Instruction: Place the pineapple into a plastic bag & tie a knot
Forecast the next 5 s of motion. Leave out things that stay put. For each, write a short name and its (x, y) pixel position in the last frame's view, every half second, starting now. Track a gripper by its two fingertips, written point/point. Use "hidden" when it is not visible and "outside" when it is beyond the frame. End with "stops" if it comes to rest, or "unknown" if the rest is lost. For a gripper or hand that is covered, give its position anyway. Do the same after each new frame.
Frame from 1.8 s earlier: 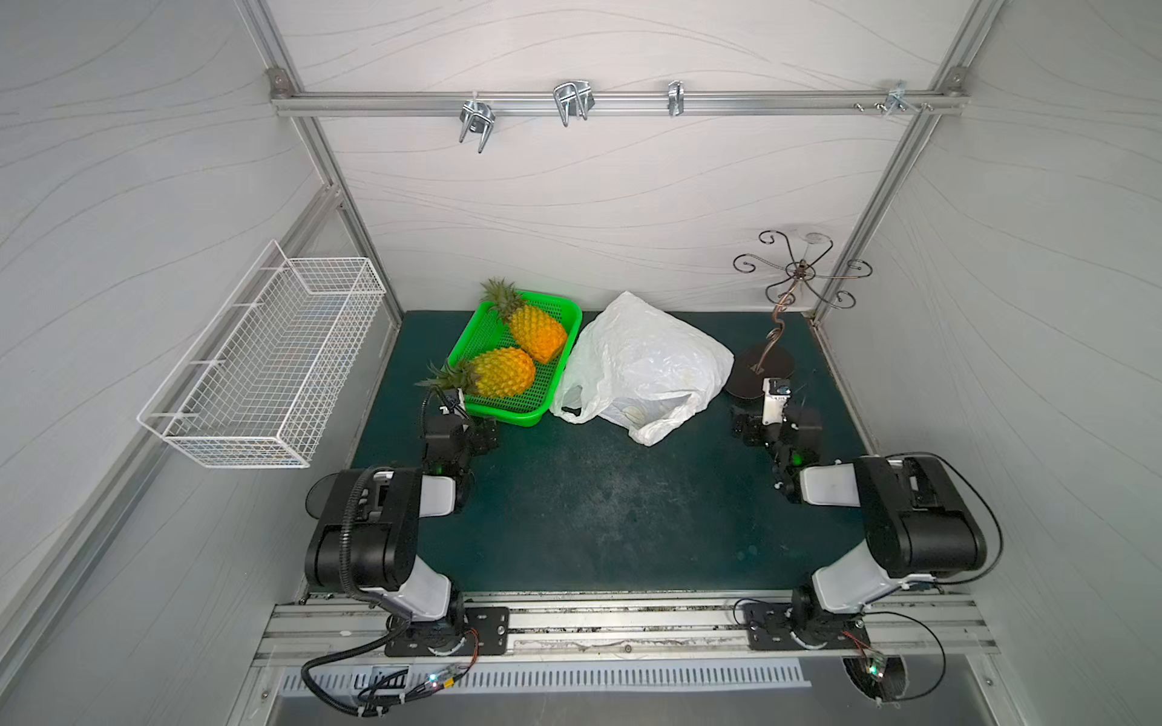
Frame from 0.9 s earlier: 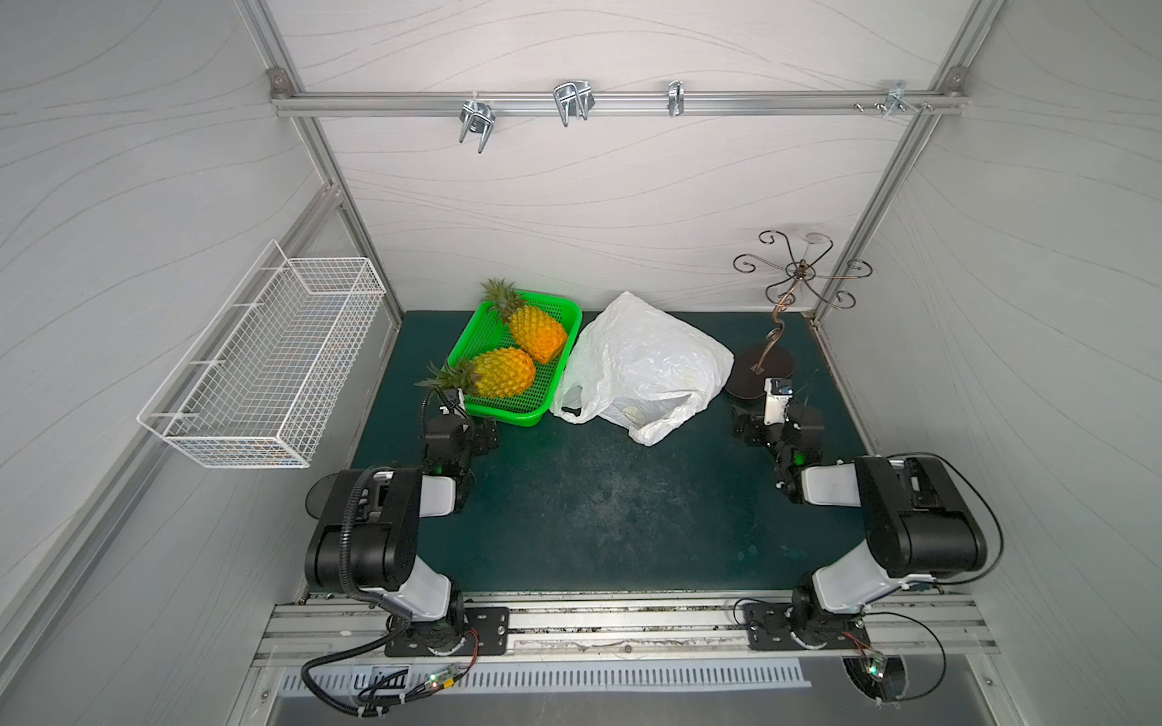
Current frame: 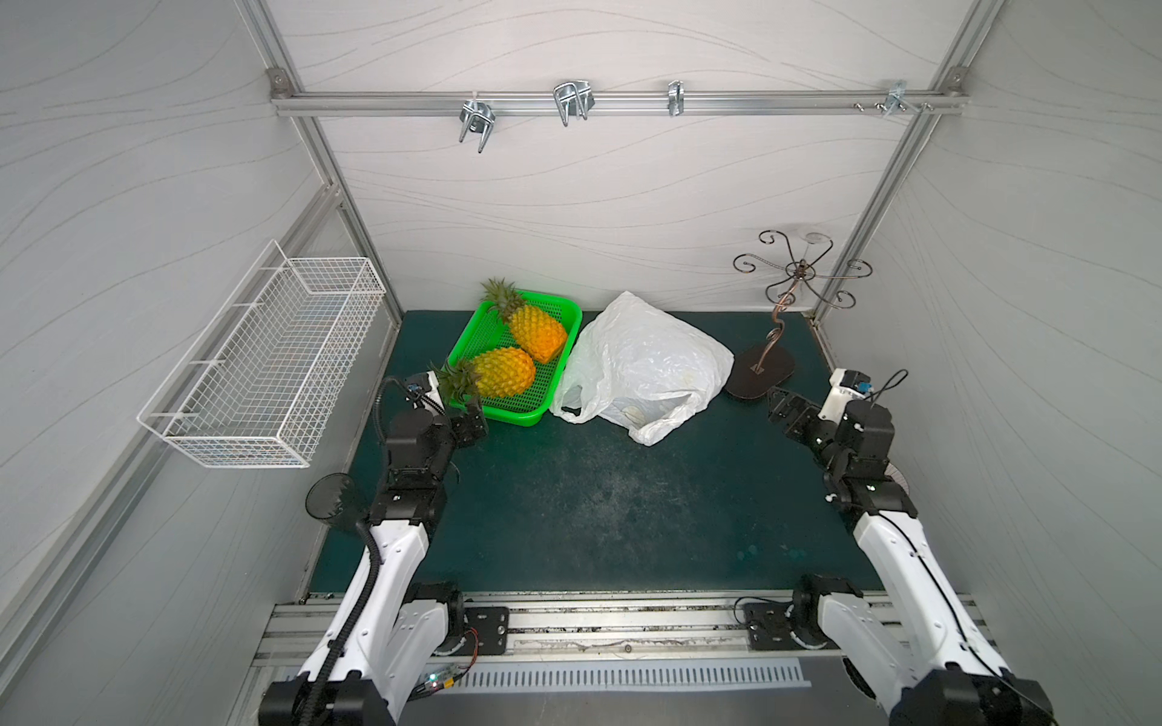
white plastic bag: (643, 367) (643, 367) (643, 367) (643, 365) (645, 363) (645, 363) (645, 363) (653, 369) (674, 385) stops
robot's left gripper: (434, 405)/(478, 396) (510, 396)/(550, 400) (538, 406)/(578, 417) (537, 406)/(577, 417) (578, 427)/(609, 454) (584, 419)/(611, 449) (577, 410)/(608, 440) (580, 419)/(609, 452) (607, 430)/(631, 471) (606, 441)/(629, 482) (613, 440)/(617, 446)
robot's right gripper: (770, 391)/(807, 408) (695, 419)/(734, 419) (649, 435)/(690, 435) (654, 427)/(677, 430) (685, 432)/(686, 432) (685, 429)/(722, 433) (665, 416)/(688, 423) (704, 420)/(704, 420) (719, 413)/(720, 413) (715, 403)/(716, 403) (720, 403)/(720, 404)

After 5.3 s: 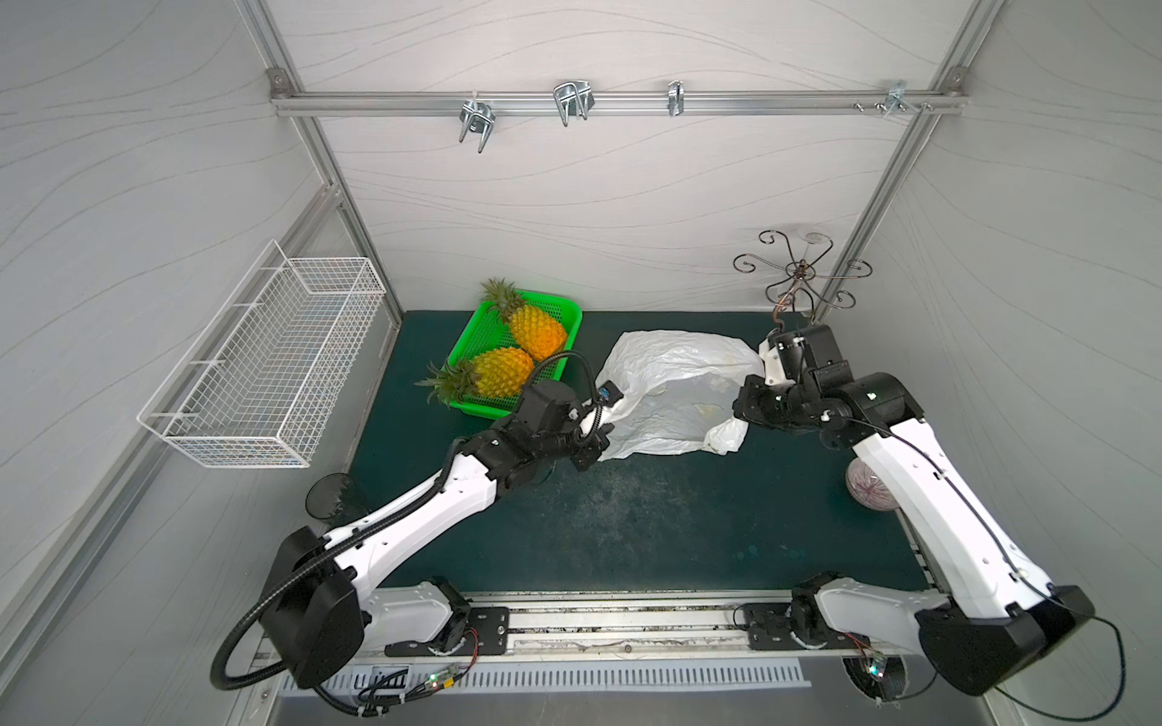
white plastic bag: (677, 392) (669, 397) (663, 400) (658, 402) (659, 399) (657, 400) (658, 403) (645, 436) (601, 497) (540, 537) (504, 527)
robot's left gripper: (611, 426)/(611, 426) (609, 340)/(609, 340) (603, 416)/(603, 416) (610, 414)/(610, 414) (614, 419)/(615, 419) (615, 420)/(615, 420) (615, 417)/(615, 417) (583, 410)/(583, 410) (486, 473)/(487, 473) (432, 481)/(432, 481) (412, 469)/(413, 469)
robot's right gripper: (734, 406)/(734, 406) (732, 372)/(732, 372) (721, 440)/(721, 440) (715, 400)/(745, 388) (676, 426)/(688, 388) (657, 393)/(659, 382) (659, 384)/(669, 354) (685, 357)/(717, 332) (644, 353)/(673, 346) (560, 371)/(587, 370) (543, 370)/(562, 372)

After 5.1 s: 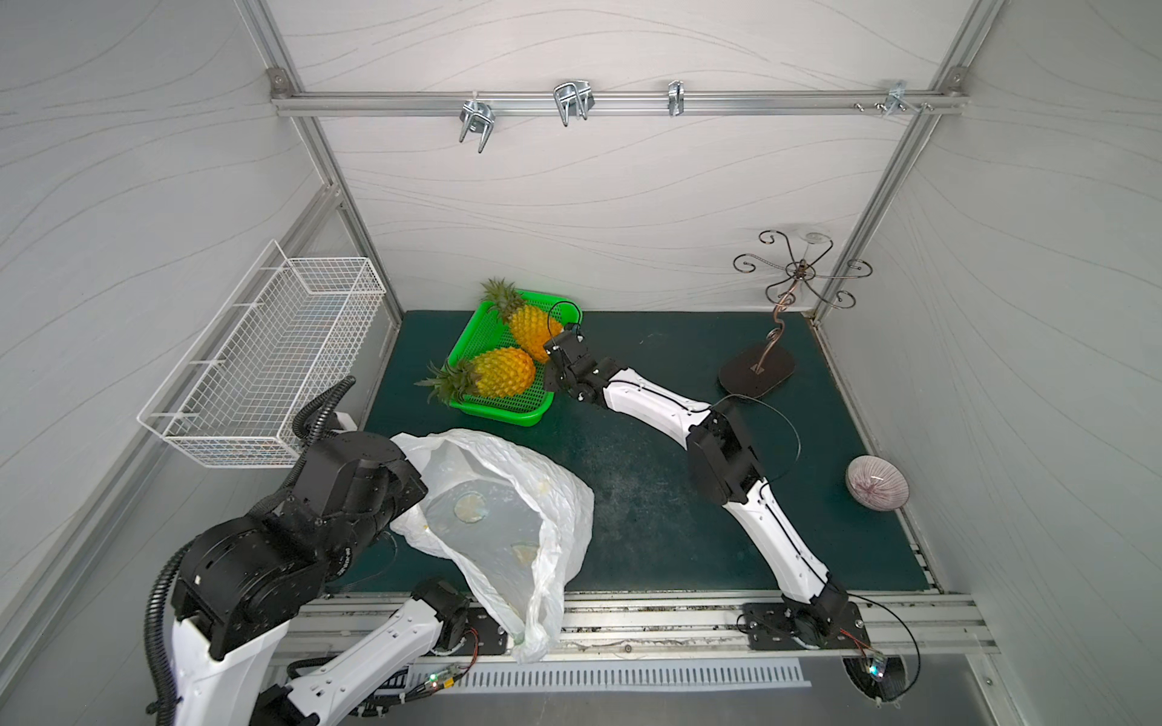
white plastic bag: (497, 523) (488, 506) (490, 490) (502, 488) (494, 487) (493, 486) (493, 486) (495, 486) (497, 485) (494, 481) (469, 448)
green plastic basket: (514, 356) (545, 363) (605, 359) stops
yellow pineapple: (487, 376) (530, 388) (596, 383) stops
orange pineapple: (528, 323) (543, 329) (597, 325) stops
robot's left gripper: (409, 465)/(409, 465) (402, 441)/(402, 441) (419, 415)/(420, 414) (427, 411)/(427, 411) (430, 428)/(431, 427) (431, 442)/(432, 442) (418, 466)/(418, 466) (420, 476)/(420, 476) (438, 473)/(438, 473) (435, 480)/(435, 479) (415, 473)/(416, 473)
robot's right gripper: (547, 373)/(563, 374) (598, 366)/(604, 366) (654, 361)/(671, 359) (605, 390)/(631, 365) (546, 521)/(569, 471) (505, 490)/(536, 453) (525, 456)/(543, 435) (501, 445)/(534, 402) (597, 523)/(627, 477) (566, 520)/(566, 520) (514, 400)/(515, 400)

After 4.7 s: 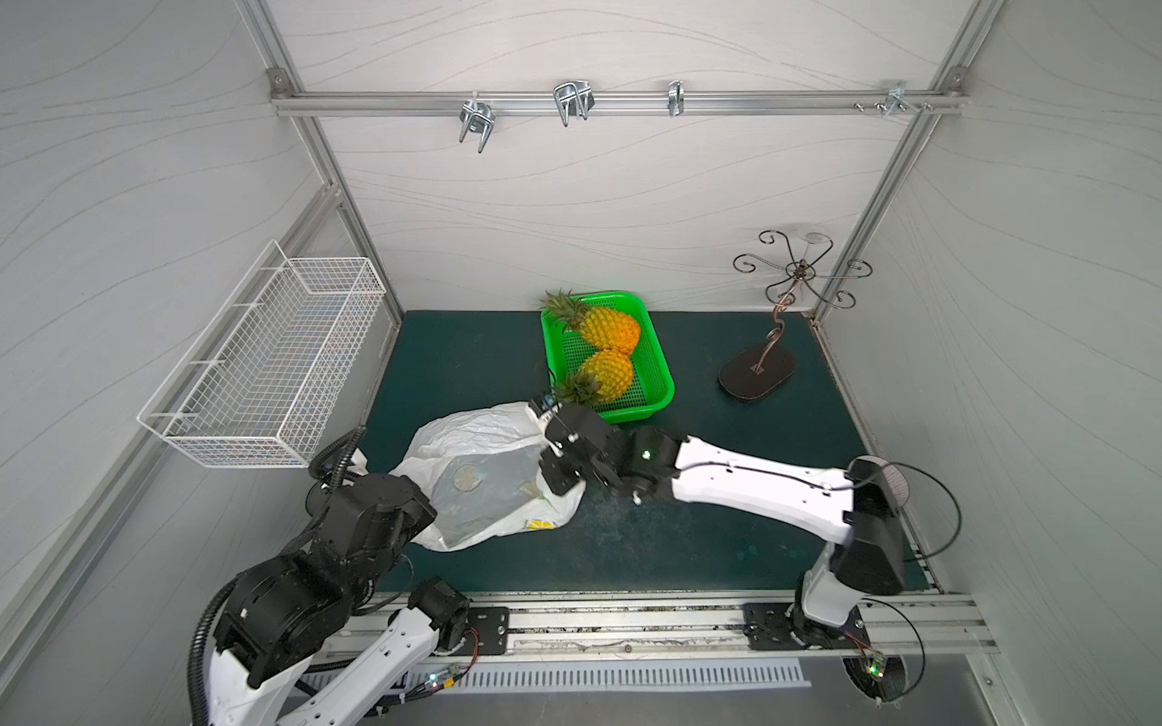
white plastic bag: (488, 474) (456, 430) (460, 422) (461, 418) (460, 417) (458, 422) (457, 416) (457, 417) (456, 416) (461, 418) (467, 420)
yellow pineapple: (596, 383) (596, 383) (596, 383) (596, 383) (596, 383) (596, 383) (596, 383) (596, 383) (597, 379) (602, 356) (606, 333)
robot's left gripper: (417, 486)/(417, 486) (444, 462)/(444, 462) (474, 441)/(475, 441) (469, 428)/(469, 428) (465, 424)/(465, 424) (454, 433)/(454, 433) (438, 429)/(439, 428) (434, 428)/(435, 428) (428, 429)/(428, 429) (432, 421)/(432, 421) (455, 428)/(455, 428)
robot's right gripper: (544, 454)/(544, 454) (534, 402)/(535, 401) (586, 360)/(614, 348) (597, 422)/(611, 386) (560, 409)/(559, 368) (564, 415)/(560, 377) (563, 405)/(561, 386) (570, 402)/(569, 386) (571, 391)/(570, 385) (591, 356)/(593, 350) (597, 319)/(600, 314)

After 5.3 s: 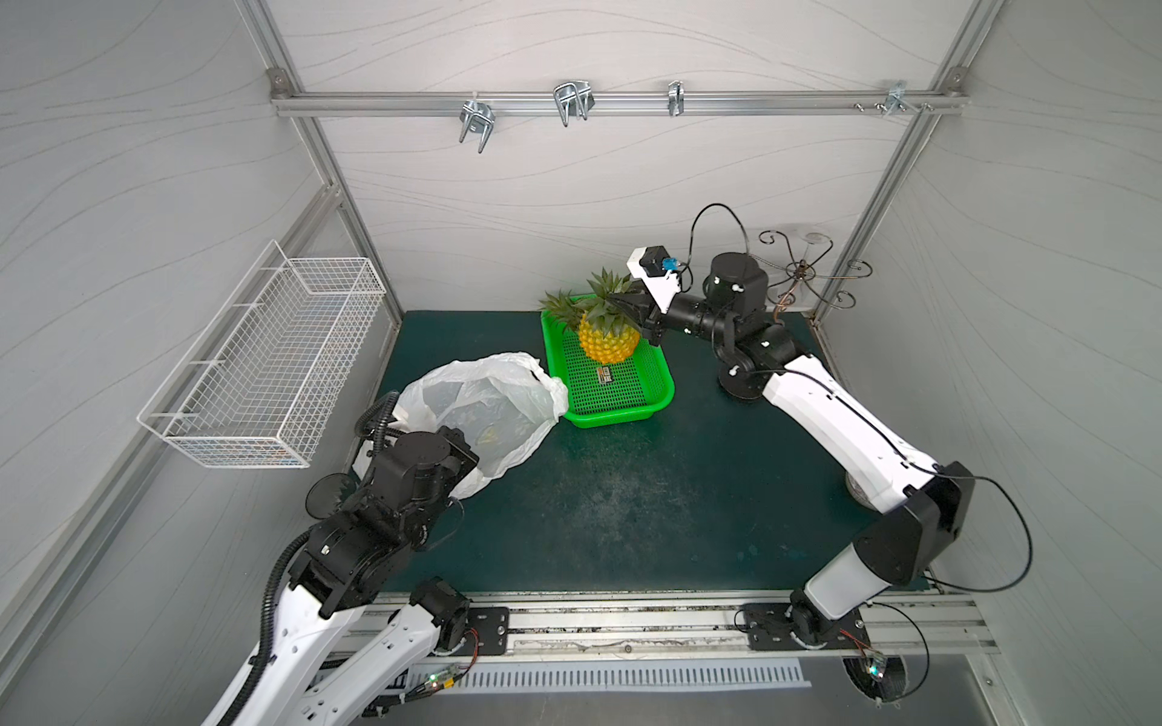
green plastic basket: (605, 359) (605, 359) (605, 359) (605, 359) (605, 359) (605, 359) (605, 359) (609, 361) (620, 367) (637, 379) (658, 401)
yellow pineapple: (608, 321) (544, 368) (490, 413) (479, 431) (463, 454) (450, 464) stops
orange pineapple: (597, 325) (597, 325) (597, 325) (597, 325) (597, 325) (597, 325) (597, 325) (601, 327) (611, 332) (626, 344) (648, 365)
robot's left gripper: (460, 432)/(460, 431) (463, 444)/(463, 443) (457, 457)/(457, 456) (453, 462)/(453, 461) (450, 462)/(450, 461) (456, 458)/(457, 458) (463, 450)/(463, 449) (464, 441)/(464, 441) stops
robot's right gripper: (605, 296)/(608, 290) (543, 346)/(544, 338) (484, 402)/(485, 396) (469, 431)/(469, 424) (479, 442)/(479, 394) (589, 358)/(615, 335) (605, 351)/(632, 332) (641, 366)/(667, 351) (674, 381)/(684, 378) (700, 399)/(708, 397) (730, 443)/(737, 442)

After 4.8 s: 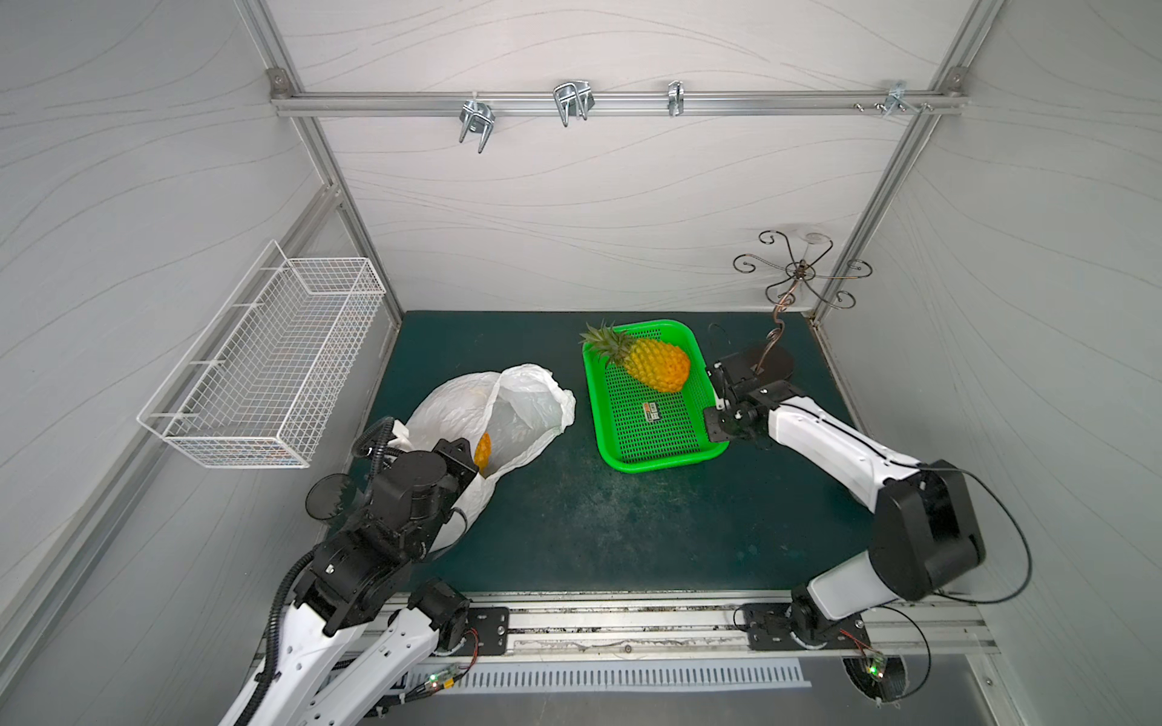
white plastic bag: (479, 441) (483, 439) (483, 439) (483, 439) (483, 439) (483, 439) (482, 439) (477, 436) (466, 432) (460, 438) (451, 448)
orange pineapple: (643, 359) (657, 376) (657, 376) (657, 376) (657, 376) (658, 376) (662, 370) (660, 350) (596, 359) (519, 384) (482, 410)
robot's right gripper: (720, 426)/(728, 425) (726, 455)/(751, 452) (680, 399)/(709, 380) (624, 378)/(641, 348) (614, 371)/(628, 340) (617, 358)/(623, 346) (623, 348)/(629, 338) (636, 308)/(644, 299) (567, 323)/(569, 312) (474, 353)/(476, 342) (451, 366)/(454, 354)

